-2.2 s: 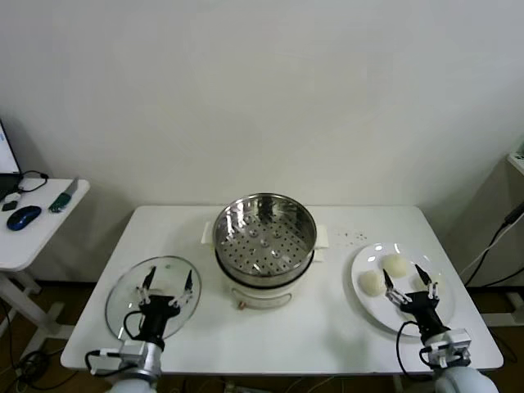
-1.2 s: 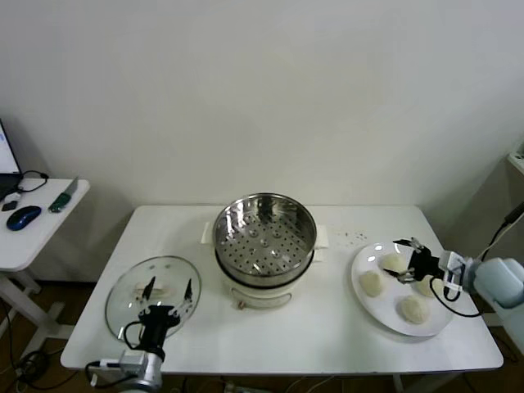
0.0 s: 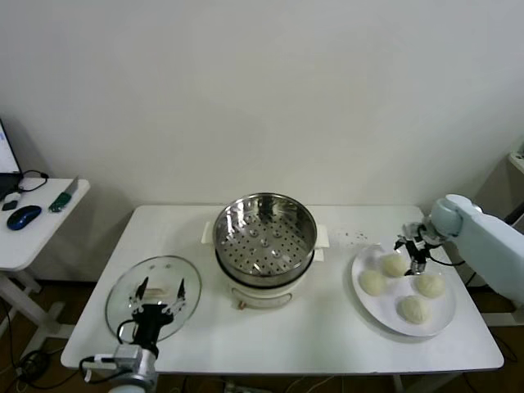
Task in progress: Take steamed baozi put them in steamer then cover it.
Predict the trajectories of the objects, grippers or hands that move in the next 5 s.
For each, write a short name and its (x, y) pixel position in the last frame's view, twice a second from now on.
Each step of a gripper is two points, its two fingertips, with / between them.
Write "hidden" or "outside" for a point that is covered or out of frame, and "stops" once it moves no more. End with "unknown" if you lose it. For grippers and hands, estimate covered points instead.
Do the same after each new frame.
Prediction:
white baozi: (395, 264) (393, 264) (391, 260) (377, 230) (327, 183) (272, 196) (264, 215) (264, 222) stops
robot's left gripper: (147, 277)/(181, 278) (147, 278)/(182, 279) (145, 281)/(180, 282) (145, 283)/(180, 284) (144, 286)/(179, 287) (142, 285)/(178, 286) (140, 287)/(175, 289) (140, 289)/(175, 289) (141, 289)/(176, 290) (139, 290)/(175, 291) (134, 292)/(170, 292)
robot's right gripper: (396, 251)/(406, 277) (392, 254)/(402, 277) (393, 252)/(403, 272) (367, 207)/(383, 226) (301, 173)/(324, 184) (258, 198)/(283, 200) (253, 218)/(279, 218) (252, 218)/(280, 218) (260, 199)/(288, 208) (320, 195)/(337, 220) (366, 239)/(377, 265)

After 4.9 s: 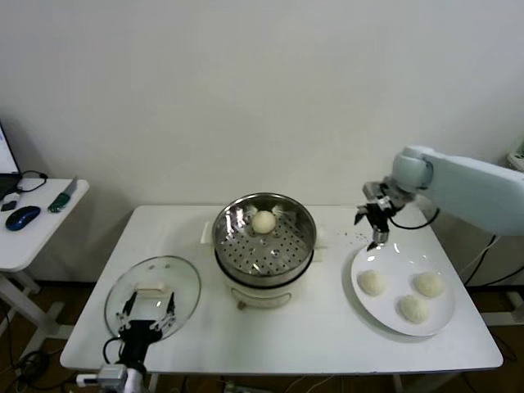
white baozi: (373, 282) (373, 282) (372, 282) (369, 278) (354, 249) (322, 192) (262, 197) (242, 235) (243, 239) (244, 243) (244, 246)
robot's left gripper: (135, 291)/(171, 292) (132, 294)/(168, 294) (130, 297)/(166, 297) (132, 297)/(168, 296) (138, 299)/(174, 299) (149, 297)/(184, 297) (144, 300)/(180, 299) (142, 295)/(178, 295) stops
robot's right gripper: (364, 233)/(375, 259) (371, 262)/(380, 288) (372, 271)/(381, 296) (373, 271)/(381, 293) (362, 231)/(367, 253) (314, 181)/(318, 203) (260, 195)/(263, 217) (245, 229)/(249, 251) (247, 232)/(253, 258) (272, 217)/(279, 244) (339, 224)/(351, 252)

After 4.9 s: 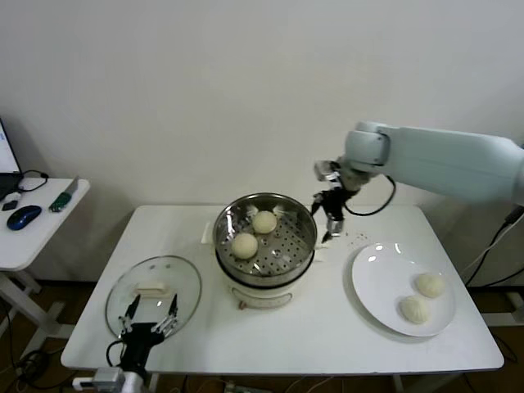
white baozi: (414, 309) (414, 309) (414, 309) (415, 309) (400, 278) (384, 248) (345, 213) (296, 225) (277, 249) (273, 256) (270, 259)
robot's right gripper: (326, 219)/(336, 247) (386, 257)/(399, 286) (412, 289)/(427, 319) (412, 295)/(426, 324) (410, 295)/(422, 320) (383, 247)/(401, 267) (327, 200)/(353, 211) (279, 223)/(307, 225) (267, 253)/(294, 250) (260, 259)/(291, 255) (268, 230)/(300, 234)

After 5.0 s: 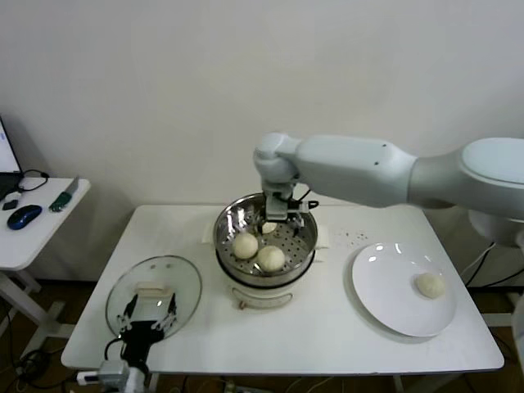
white baozi: (430, 284) (430, 284) (430, 284) (430, 284) (430, 284) (425, 277) (412, 259) (377, 229) (322, 206) (295, 210) (287, 233)
robot's right gripper: (268, 230)/(300, 234) (325, 203)/(346, 226) (391, 234)/(404, 262) (425, 262)/(437, 290) (431, 272)/(443, 300) (429, 273)/(440, 297) (420, 261)/(428, 284) (376, 201)/(380, 223) (317, 179)/(321, 201) (293, 205)/(298, 227) (292, 223)/(298, 245)

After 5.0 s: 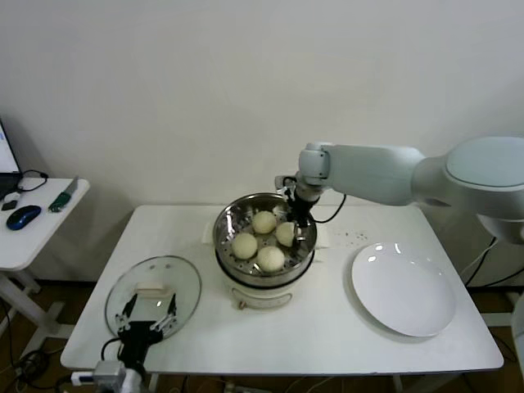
glass lid with white handle: (153, 298) (153, 298) (153, 298) (153, 298) (153, 298) (153, 298) (153, 298) (153, 298) (153, 298) (152, 296) (142, 291)
robot's left gripper: (135, 294)/(172, 293) (134, 293)/(171, 292) (134, 288)/(171, 288) (132, 278)/(170, 281) (126, 274)/(163, 283) (130, 271)/(159, 289) (143, 272)/(154, 295) (148, 266)/(151, 288) (149, 258)/(152, 278) (150, 265)/(152, 273) (146, 264)/(146, 266)
robot's right gripper: (292, 223)/(298, 245) (293, 218)/(298, 243) (304, 201)/(309, 228) (322, 194)/(316, 222) (350, 190)/(334, 214) (373, 195)/(349, 212) (398, 225)/(371, 236) (400, 242)/(373, 252) (398, 251)/(371, 262) (397, 254)/(370, 265) (401, 255)/(374, 266)

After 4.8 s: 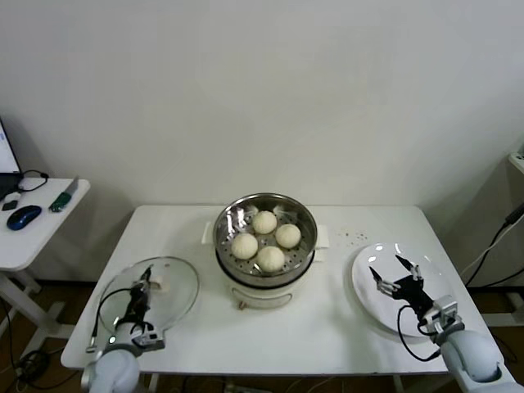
glass lid with white handle: (149, 296) (131, 284) (138, 263) (170, 241) (227, 225) (266, 229) (266, 231) stops
robot's left gripper: (149, 267)/(150, 269) (133, 255)/(133, 257) (118, 230)/(119, 232) (164, 206)/(165, 209) (221, 192)/(221, 194) (262, 195)/(262, 198) (268, 201)/(268, 204) (264, 201)/(264, 203) (263, 203)/(263, 205) (263, 204)/(264, 210) (255, 198)/(258, 218)
robot's right gripper: (398, 256)/(371, 267) (403, 253)/(376, 265) (398, 251)/(372, 264) (391, 252)/(366, 265) (397, 254)/(372, 267) (409, 254)/(383, 266) (410, 249)/(383, 261) stops

